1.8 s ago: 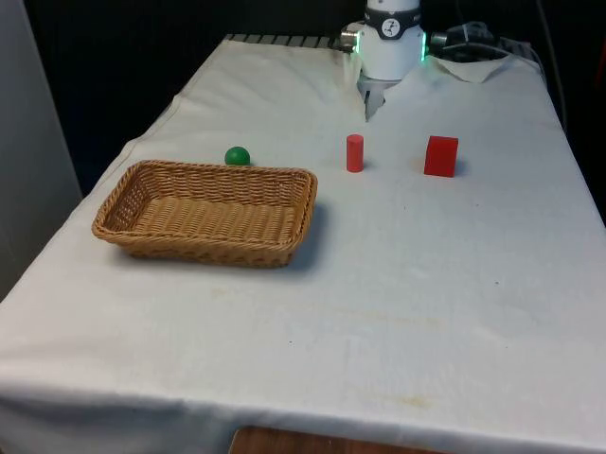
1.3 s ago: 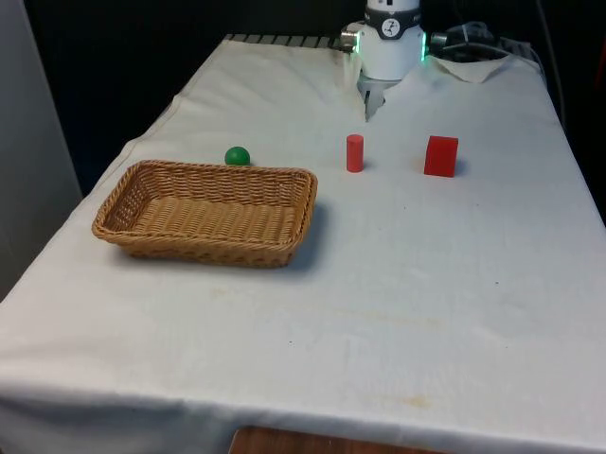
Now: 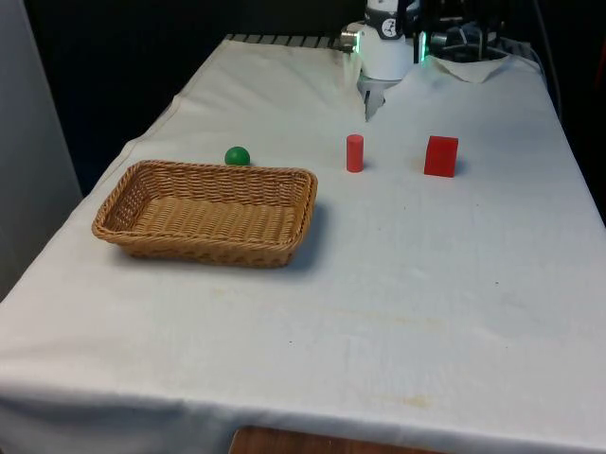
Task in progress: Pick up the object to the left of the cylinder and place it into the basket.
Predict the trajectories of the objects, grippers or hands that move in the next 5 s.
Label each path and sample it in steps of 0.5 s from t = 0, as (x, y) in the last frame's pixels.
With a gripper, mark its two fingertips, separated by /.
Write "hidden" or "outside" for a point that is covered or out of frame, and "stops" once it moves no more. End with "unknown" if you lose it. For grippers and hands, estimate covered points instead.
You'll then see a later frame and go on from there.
red cube: (441, 156) (441, 156) (441, 156) (441, 156) (441, 156) (441, 156) (441, 156) (445, 153) (451, 149) (458, 143) (464, 130)
black robot gripper: (416, 61)/(483, 60) (423, 79)/(488, 77) (428, 95)/(491, 94) (431, 107)/(492, 108) (432, 119)/(491, 122) (427, 132)/(486, 137) (423, 146)/(480, 152) (426, 150)/(477, 156) (433, 149)/(476, 154) (439, 145)/(476, 149) (445, 132)/(483, 135)

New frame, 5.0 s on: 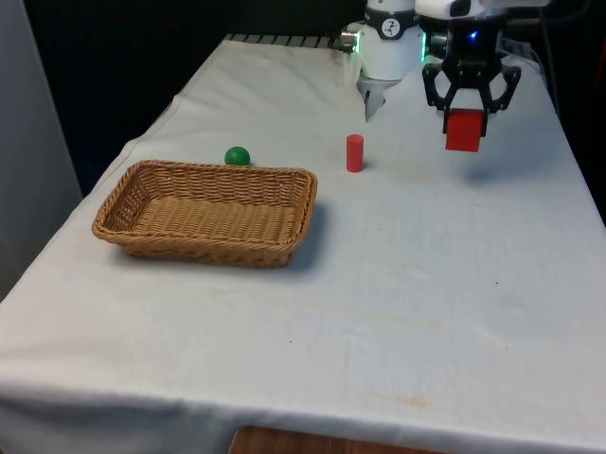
red cube: (464, 130) (464, 119) (448, 114) (431, 111) (401, 116) (362, 121) (320, 127) (281, 139) (247, 162) (217, 193) (204, 206)
black robot gripper: (445, 132)/(483, 135) (444, 122)/(484, 125) (428, 116)/(468, 120) (410, 113)/(452, 117) (380, 118)/(422, 124) (341, 121)/(382, 129) (300, 126)/(339, 136) (262, 137)/(300, 150) (229, 158)/(265, 172) (200, 187)/(235, 201) (184, 194)/(222, 211)

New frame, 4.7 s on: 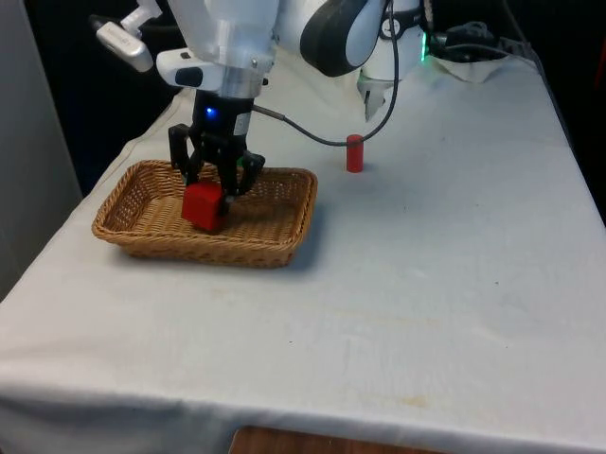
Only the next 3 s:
black robot gripper: (188, 199)/(223, 213) (181, 191)/(222, 209) (173, 184)/(222, 205) (166, 177)/(222, 201) (163, 157)/(221, 180) (160, 136)/(221, 159) (158, 124)/(221, 147)

